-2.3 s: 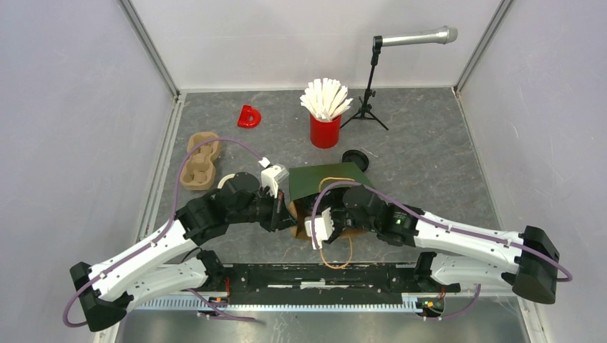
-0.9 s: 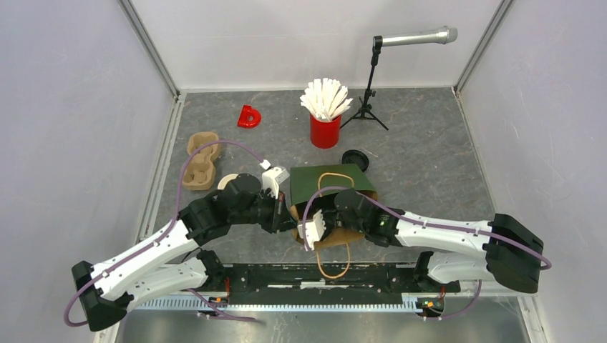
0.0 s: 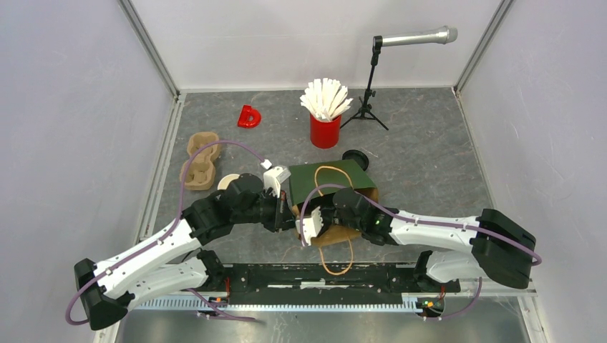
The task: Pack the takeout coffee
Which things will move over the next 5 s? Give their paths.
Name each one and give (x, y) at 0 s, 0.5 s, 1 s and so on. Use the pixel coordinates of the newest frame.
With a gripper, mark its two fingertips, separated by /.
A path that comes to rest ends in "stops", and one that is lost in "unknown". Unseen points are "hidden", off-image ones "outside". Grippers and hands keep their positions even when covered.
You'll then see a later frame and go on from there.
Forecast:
green paper bag: (333, 203) (333, 202) (335, 200) (335, 197) (336, 197) (334, 194) (329, 196) (317, 195) (311, 183) (308, 176) (309, 174)
coffee cup with black lid: hidden hidden hidden hidden hidden hidden (309, 197) (302, 201) (296, 194) (293, 189) (291, 187)
robot's left gripper: (301, 224)/(301, 224) (301, 223)/(301, 223) (303, 222)/(303, 222) (303, 222)/(303, 222) (304, 222)/(304, 222) (305, 220)/(305, 220) (304, 218)/(304, 218) (293, 214)/(293, 214) (283, 198)/(283, 198) (273, 184)/(279, 180) (258, 171)/(283, 165)
robot's right gripper: (315, 204)/(310, 184) (315, 204)/(312, 182) (321, 206)/(317, 181) (319, 202)/(318, 184) (310, 195)/(310, 186) (307, 191)/(308, 182) (321, 191)/(322, 179) (328, 175)/(333, 159) (335, 157)/(345, 143) (337, 156)/(353, 141) (341, 101)/(363, 92)

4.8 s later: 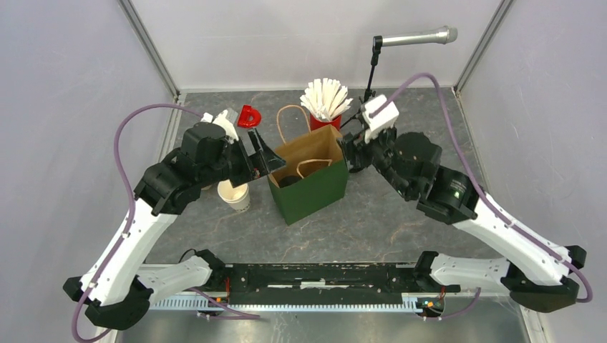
white wrapped straw: (337, 104) (337, 104) (337, 104) (337, 104) (337, 104) (336, 101) (333, 88) (333, 88) (333, 112) (321, 146) (309, 161)
robot's left gripper: (262, 172)/(284, 163) (249, 172)/(274, 170) (240, 181)/(264, 180) stops
robot's right gripper: (338, 136)/(362, 122) (349, 93)/(365, 90) (346, 96)/(360, 95) (346, 99)/(353, 98) (346, 100)/(348, 99) (347, 82)/(347, 82) (349, 63)/(349, 63) (364, 60)/(364, 60) (370, 98)/(370, 98) (351, 124)/(351, 124) (330, 138)/(330, 138)

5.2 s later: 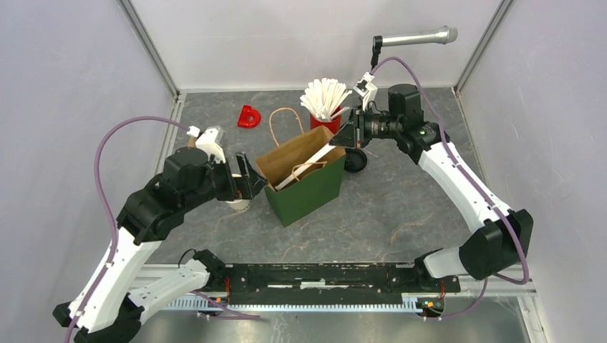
white wrapped straw: (305, 166) (310, 164) (309, 165) (309, 165) (311, 161) (320, 127) (333, 93) (341, 104) (333, 102) (336, 88) (337, 87)
robot's left gripper: (240, 180)/(266, 180) (243, 174)/(270, 174) (243, 170)/(270, 172) (243, 171)/(270, 172) (243, 170)/(270, 172) (243, 170)/(270, 172) (242, 171)/(269, 172) (238, 174)/(265, 175) (240, 174)/(267, 176) (240, 170)/(267, 171) (229, 159)/(255, 160)
robot's right gripper: (330, 141)/(331, 140) (338, 118)/(346, 113) (329, 137)/(339, 131) (331, 140)/(341, 134) (336, 138)/(336, 138) (339, 112)/(339, 112) (388, 49)/(388, 49) (362, 83)/(362, 83) (339, 104)/(341, 103) (344, 92)/(369, 83) (385, 121)/(416, 113)

